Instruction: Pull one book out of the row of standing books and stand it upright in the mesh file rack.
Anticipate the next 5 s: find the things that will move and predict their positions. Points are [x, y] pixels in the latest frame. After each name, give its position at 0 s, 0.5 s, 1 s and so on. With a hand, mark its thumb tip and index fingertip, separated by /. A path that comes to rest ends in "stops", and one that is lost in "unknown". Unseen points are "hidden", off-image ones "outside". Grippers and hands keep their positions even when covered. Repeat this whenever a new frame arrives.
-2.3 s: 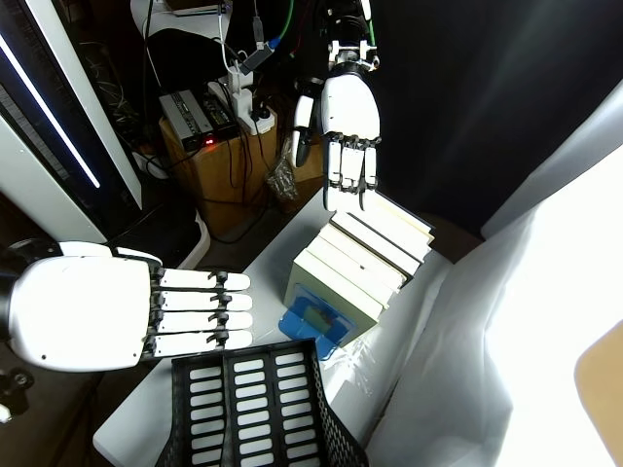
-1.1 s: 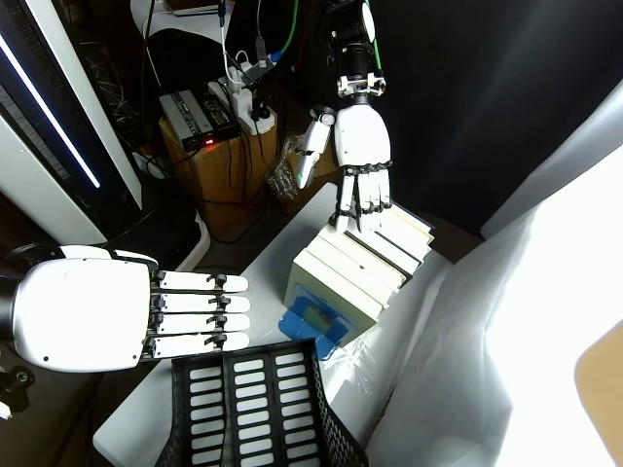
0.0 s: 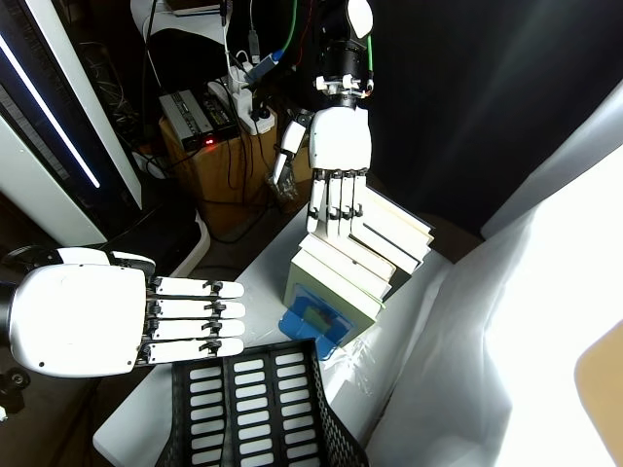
beige book: [342, 267] [340, 265] [335, 261] [322, 254] [316, 249] [309, 245] stops
left robot hand: [154, 265]/[243, 290] [154, 265]/[242, 289] [153, 265]/[241, 290] [152, 266]/[238, 293] [150, 267]/[237, 295] [150, 269]/[237, 294] [150, 270]/[236, 294] [149, 272]/[236, 295] [149, 270]/[236, 294] [141, 255]/[233, 270] [173, 225]/[248, 227]
right robot hand: [275, 184]/[311, 232] [285, 186]/[318, 232] [282, 183]/[315, 229] [263, 170]/[295, 219] [251, 158]/[279, 209] [237, 146]/[262, 199] [237, 144]/[264, 198] [241, 145]/[269, 199] [244, 144]/[274, 199] [257, 126]/[297, 180] [305, 110]/[360, 151]

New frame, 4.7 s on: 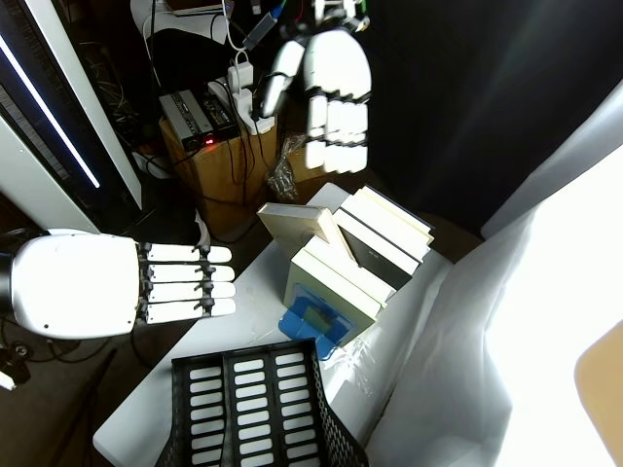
left robot hand: [136, 248]/[231, 255] [198, 210]/[260, 208] [237, 200]/[285, 189] [252, 202]/[296, 187] [260, 206]/[304, 190] [268, 210]/[311, 193] [269, 197]/[319, 178] [269, 179]/[328, 159] [256, 198]/[313, 174] [249, 224]/[301, 197] [248, 228]/[295, 203]
right robot hand: [266, 116]/[312, 167] [332, 106]/[392, 140] [347, 106]/[405, 131] [352, 113]/[412, 136] [356, 121]/[417, 144] [359, 130]/[422, 152] [364, 127]/[427, 148] [369, 123]/[431, 141] [366, 122]/[433, 139] [383, 110]/[439, 125] [379, 106]/[438, 122]

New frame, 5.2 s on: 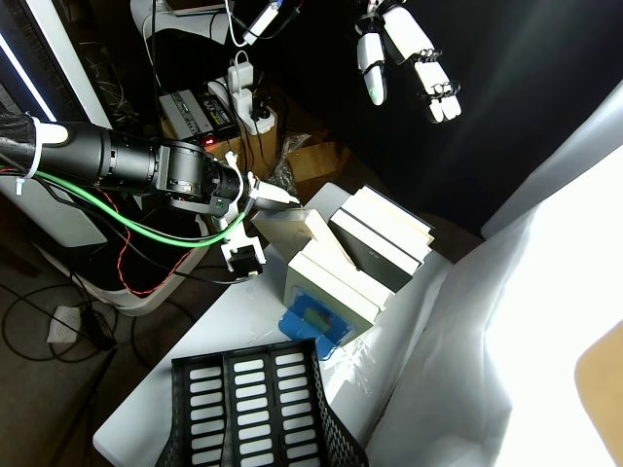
left robot hand: [247, 230]/[293, 205] [246, 230]/[293, 206] [244, 231]/[292, 207] [244, 231]/[293, 207] [245, 231]/[294, 205] [246, 231]/[296, 204] [251, 231]/[305, 202] [263, 233]/[324, 201] [266, 236]/[330, 207] [267, 230]/[330, 200] [271, 236]/[321, 212]
right robot hand: [378, 104]/[438, 122] [378, 108]/[440, 125] [378, 112]/[443, 129] [377, 115]/[443, 132] [377, 117]/[441, 135] [376, 118]/[438, 138] [375, 120]/[435, 141] [374, 118]/[433, 142] [375, 111]/[440, 134] [382, 98]/[448, 116] [401, 71]/[456, 80]

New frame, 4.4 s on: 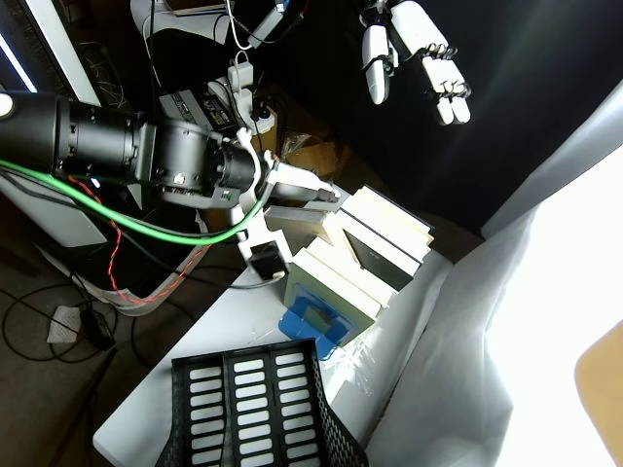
beige book: [312, 245] [311, 251] [311, 256] [313, 255] [311, 245] [307, 232] [304, 224] [302, 217] [311, 218] [324, 220] [319, 240]
left robot hand: [267, 229]/[332, 197] [270, 235]/[323, 210] [274, 239]/[315, 218] [276, 235]/[311, 216] [277, 226]/[309, 207] [276, 215]/[307, 197] [277, 211]/[310, 195] [278, 208]/[313, 192] [285, 211]/[326, 192] [292, 217]/[347, 193] [270, 248]/[358, 228]
right robot hand: [378, 103]/[447, 124] [397, 76]/[454, 87] [411, 56]/[460, 59] [411, 56]/[461, 56] [409, 57]/[459, 57] [408, 60]/[459, 61] [407, 67]/[459, 71] [405, 74]/[459, 81] [401, 75]/[472, 85] [399, 78]/[464, 84] [396, 82]/[462, 90]

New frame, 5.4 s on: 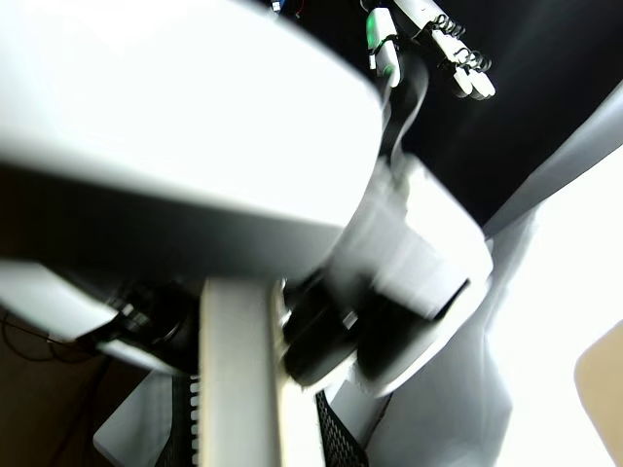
beige book: [251, 384] [233, 417] [226, 440] [261, 428] [268, 428] [278, 435] [283, 451] [275, 464] [281, 460] [288, 447] [289, 439]
left robot hand: [190, 374]/[298, 368] [187, 401]/[274, 405] [194, 419]/[261, 429] [237, 399]/[288, 407] [249, 399]/[292, 406] [259, 411]/[301, 418] [260, 431]/[311, 437] [249, 452]/[305, 460] [241, 461]/[346, 456] [231, 425]/[363, 404] [219, 336]/[359, 305]
right robot hand: [393, 86]/[461, 94] [389, 89]/[459, 98] [386, 91]/[455, 101] [383, 91]/[450, 101] [378, 93]/[444, 104] [373, 96]/[439, 106] [370, 95]/[436, 107] [368, 95]/[436, 107] stops

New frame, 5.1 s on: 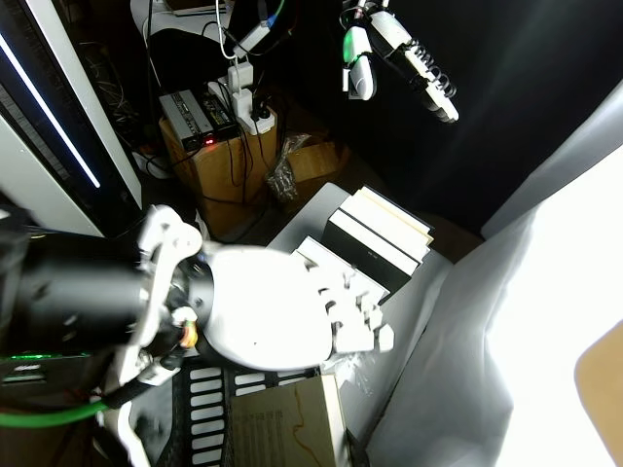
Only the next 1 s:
left robot hand: [216, 318]/[358, 285] [232, 185]/[339, 201] [178, 176]/[282, 194]
right robot hand: [366, 99]/[435, 110] [340, 108]/[404, 126] [307, 114]/[366, 142]

